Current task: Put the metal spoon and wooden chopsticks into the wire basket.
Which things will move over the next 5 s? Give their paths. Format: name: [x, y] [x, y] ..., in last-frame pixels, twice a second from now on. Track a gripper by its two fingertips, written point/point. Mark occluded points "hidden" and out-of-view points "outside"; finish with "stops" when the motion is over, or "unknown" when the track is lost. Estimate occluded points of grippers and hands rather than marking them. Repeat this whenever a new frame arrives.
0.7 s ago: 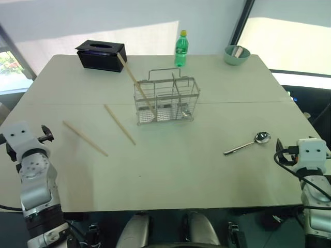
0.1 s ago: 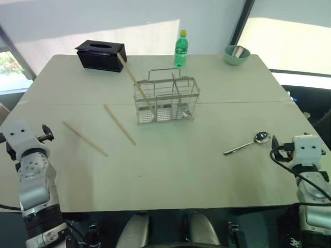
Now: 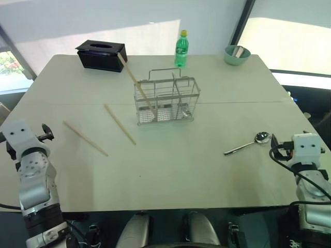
metal spoon: [249, 144] [248, 143] [247, 142] [246, 142] [246, 142] [239, 137] [202, 78] [183, 74] [180, 91] [181, 92] [183, 92]
left gripper: [43, 124]/[7, 142] [85, 126]/[62, 128] [128, 128]/[116, 115] [153, 131]/[148, 108] [153, 135]/[147, 111] [152, 128]/[146, 104] [148, 113]/[139, 90] [144, 106]/[133, 83] [115, 69]/[94, 57] [91, 67]/[69, 66] [81, 104]/[66, 107]
right gripper: [273, 134]/[306, 132] [262, 137]/[277, 128] [251, 141]/[249, 125] [243, 143]/[233, 127] [239, 145]/[235, 137] [232, 140]/[231, 137] [198, 79]/[199, 76] [178, 63]/[186, 55] [187, 50]/[201, 37] [194, 62]/[206, 46] [191, 104]/[198, 85]

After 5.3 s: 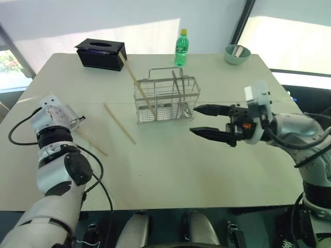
wooden chopstick: [85, 138] [78, 115] [117, 48] [140, 54] [146, 79] [142, 81] [140, 83] [144, 83] [145, 82] [143, 83] [140, 83]
wooden chopstick: [119, 123] [119, 123] [119, 123] [119, 123] [119, 123] [119, 123] [119, 123] [116, 129] [78, 57] [134, 33] [155, 85]
left gripper: [76, 126]/[65, 132] [67, 100]/[64, 102] [110, 18]/[106, 19] [141, 28]/[137, 29] [139, 58]/[128, 59] [119, 85]/[104, 89] [114, 110]/[101, 116] [110, 111]/[106, 112] [66, 34]/[62, 36] [129, 1]/[126, 2] [165, 36]/[146, 36]
right gripper: [190, 129]/[193, 109] [192, 129]/[197, 110] [190, 130]/[196, 113] [195, 126]/[203, 110] [195, 122]/[203, 107] [192, 120]/[200, 105] [190, 123]/[198, 108] [190, 125]/[199, 110] [190, 125]/[198, 109] [190, 128]/[198, 113] [191, 126]/[201, 112]

